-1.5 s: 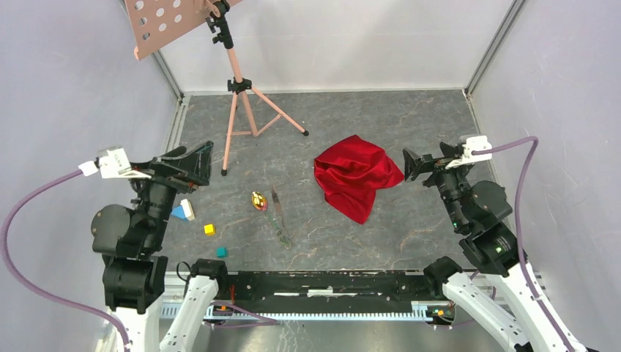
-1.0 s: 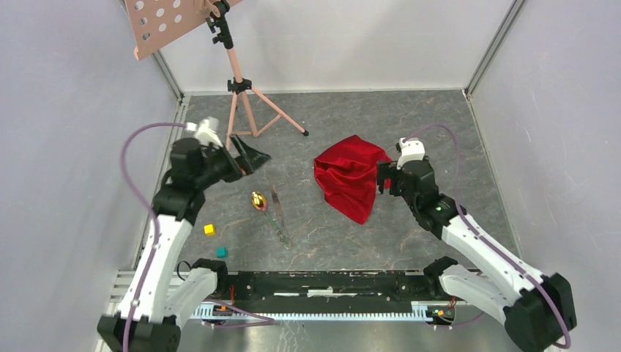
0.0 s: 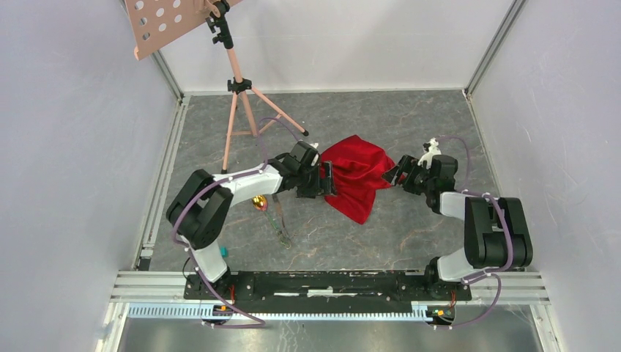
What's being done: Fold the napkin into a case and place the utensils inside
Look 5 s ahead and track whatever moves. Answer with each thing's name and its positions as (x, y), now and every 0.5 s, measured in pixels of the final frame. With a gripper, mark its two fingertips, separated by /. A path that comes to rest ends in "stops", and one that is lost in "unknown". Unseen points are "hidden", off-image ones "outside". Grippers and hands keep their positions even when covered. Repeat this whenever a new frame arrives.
red cloth napkin: (356, 175) (358, 176) (359, 177) (362, 178) (366, 178) (367, 163) (361, 161) (372, 189) (364, 191) stops
robot's left gripper: (316, 196)/(336, 194) (321, 195)/(335, 194) (315, 205)/(336, 204) (322, 201)/(339, 200) (332, 187)/(332, 187) (309, 166)/(309, 166) (279, 151)/(279, 151) (295, 192)/(295, 192) (279, 188)/(302, 182) (342, 197)/(358, 200) (354, 201)/(365, 204)
robot's right gripper: (382, 176)/(398, 181) (377, 178)/(377, 178) (387, 169)/(387, 169) (389, 168)/(389, 168) (398, 159)/(398, 159) (434, 122)/(434, 122) (460, 123)/(460, 123) (427, 134)/(427, 134) (401, 130)/(414, 131) (392, 171)/(406, 173) (399, 188)/(407, 189)

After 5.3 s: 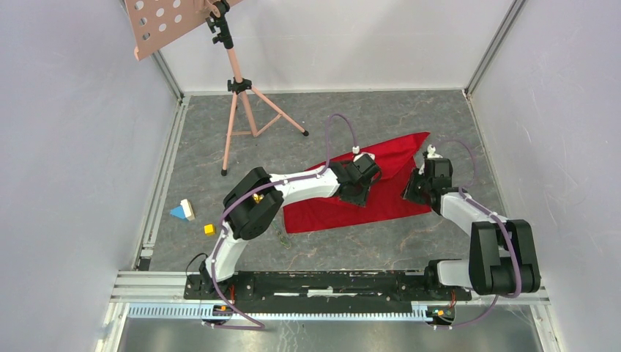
red cloth napkin: (364, 191) (367, 191) (375, 196) (377, 197) (377, 197) (378, 197) (379, 197) (379, 196) (373, 177) stops
robot's left gripper: (353, 201)/(362, 203) (348, 196)/(348, 196) (332, 173)/(345, 174) (306, 179)/(330, 185) (289, 199)/(312, 206) (292, 204)/(313, 210) (307, 212)/(324, 213) (316, 219)/(327, 218) (302, 213)/(314, 210) (323, 208)/(338, 206) (332, 213)/(348, 211)
robot's right gripper: (403, 194)/(406, 195) (409, 194)/(411, 195) (415, 208)/(426, 212) (377, 212)/(389, 214) (370, 213)/(382, 217) (366, 213)/(377, 217) (371, 212)/(371, 212) (359, 160)/(359, 160) (312, 117)/(324, 113) (366, 136)/(385, 133) (399, 179)/(418, 181)

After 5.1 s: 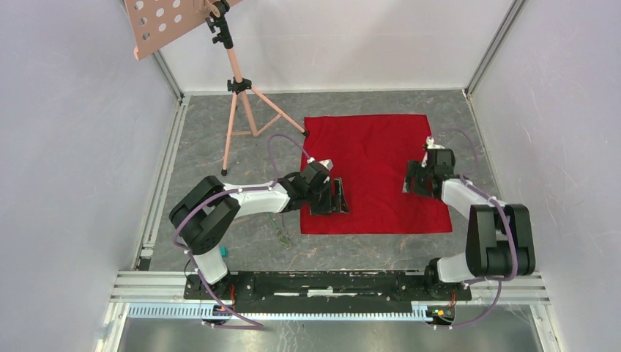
robot's left gripper: (332, 213)/(348, 212) (333, 216)/(353, 215) (347, 154)/(367, 148) (340, 144)/(358, 136) (336, 146)/(354, 138) (334, 148)/(353, 141) (332, 171)/(352, 170) (322, 185)/(341, 186) (319, 195)/(341, 194) stops
robot's right gripper: (406, 188)/(425, 192) (418, 185)/(438, 191) (421, 128)/(439, 134) (411, 122)/(426, 128) (417, 119)/(431, 125) (410, 125)/(427, 131) (403, 171)/(424, 175) (441, 199)/(465, 214) (450, 224)/(465, 239) (451, 223)/(463, 234) (452, 225)/(461, 234)

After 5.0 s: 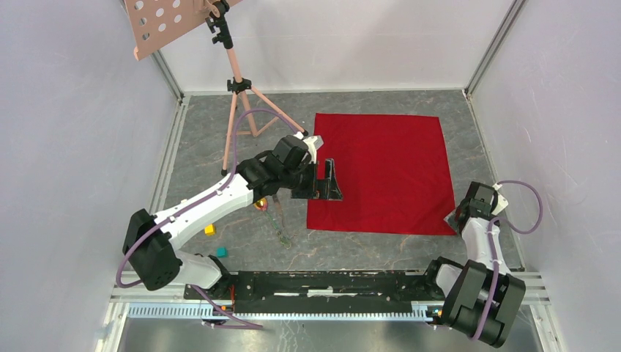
robot's left gripper: (318, 197)/(341, 197) (318, 196)/(341, 197) (318, 197)/(341, 198) (315, 197)/(339, 198) (304, 206)/(327, 205) (295, 213)/(315, 206) (294, 211)/(314, 204) (296, 208)/(319, 200) (296, 209)/(320, 201) (296, 208)/(319, 200) (305, 222)/(318, 217)

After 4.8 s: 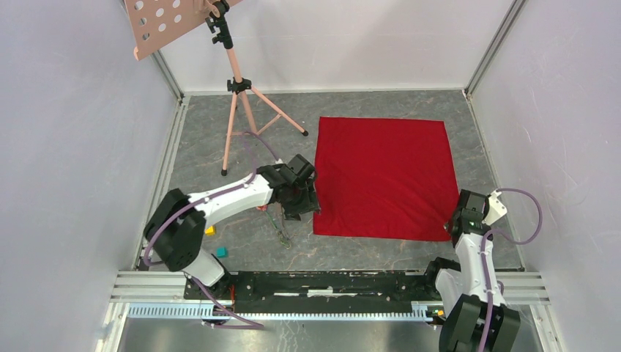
red cloth napkin: (385, 180) (385, 181) (385, 181) (385, 179) (390, 162) (398, 158) (370, 181) (372, 171) (375, 157) (376, 138) (359, 150)
robot's left gripper: (301, 218)/(318, 212) (310, 226)/(323, 220) (312, 232)/(324, 225) (318, 229)/(318, 229) (322, 188)/(322, 188) (303, 117)/(303, 117) (308, 96)/(308, 96) (328, 106)/(328, 106) (328, 108)/(328, 108) (298, 82)/(298, 82) (271, 84)/(271, 84)
robot's right gripper: (457, 231)/(457, 231) (455, 233)/(455, 233) (455, 233)/(455, 233) (452, 230)/(452, 230) (471, 170)/(471, 170) (531, 129)/(531, 129) (470, 127)/(470, 127) (449, 126)/(449, 126) (440, 118)/(440, 118) (478, 104)/(478, 104) (495, 120)/(495, 120)

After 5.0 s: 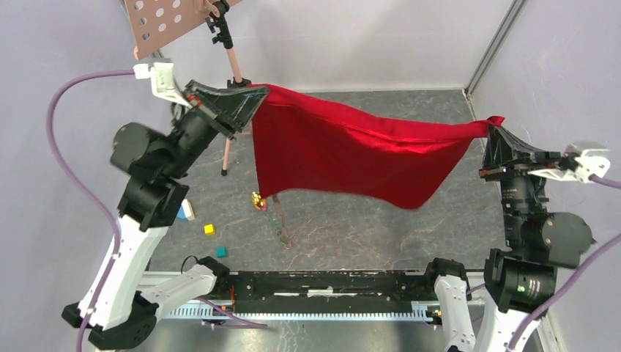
red cloth napkin: (359, 150) (367, 157) (374, 158) (366, 138) (347, 136) (359, 180) (378, 162) (377, 160) (376, 159) (369, 169) (362, 182)
robot's left gripper: (270, 84)/(270, 84) (324, 88)/(324, 88) (334, 95)/(334, 95) (319, 88)/(319, 88) (230, 97)/(230, 97) (322, 76)/(322, 76) (335, 101)/(335, 101) (329, 107)/(329, 107) (329, 118)/(329, 118) (311, 92)/(311, 92) (245, 98)/(245, 98)
robot's right gripper: (496, 120)/(496, 120) (460, 126)/(460, 126) (446, 116)/(446, 116) (473, 98)/(473, 98) (512, 120)/(512, 120) (462, 128)/(462, 128) (442, 123)/(442, 123) (436, 121)/(436, 121) (439, 132)/(439, 132) (466, 114)/(466, 114) (489, 153)/(489, 153)

